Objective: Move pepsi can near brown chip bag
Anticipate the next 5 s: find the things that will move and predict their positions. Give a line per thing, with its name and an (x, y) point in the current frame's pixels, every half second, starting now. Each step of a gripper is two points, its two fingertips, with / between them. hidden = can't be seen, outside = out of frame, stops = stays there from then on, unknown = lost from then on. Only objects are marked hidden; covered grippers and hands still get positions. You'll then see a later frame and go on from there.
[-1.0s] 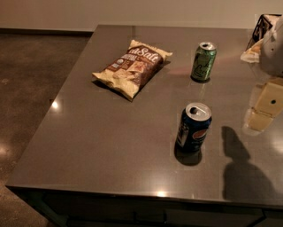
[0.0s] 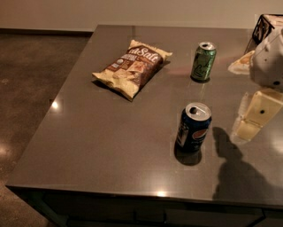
blue Pepsi can: (194, 128) (194, 128) (194, 128) (193, 128) (191, 125) (186, 117) (177, 102) (170, 91) (164, 85) (158, 85) (154, 84)
robot gripper: (235, 141)/(229, 69) (213, 153)/(209, 80) (196, 151)/(195, 88) (184, 143)/(186, 99) (179, 133)/(182, 103) (174, 122)/(178, 97) (165, 106)/(170, 82) (157, 93)/(164, 71) (152, 87)/(159, 67) (146, 86)/(153, 67) (142, 85)/(149, 66)

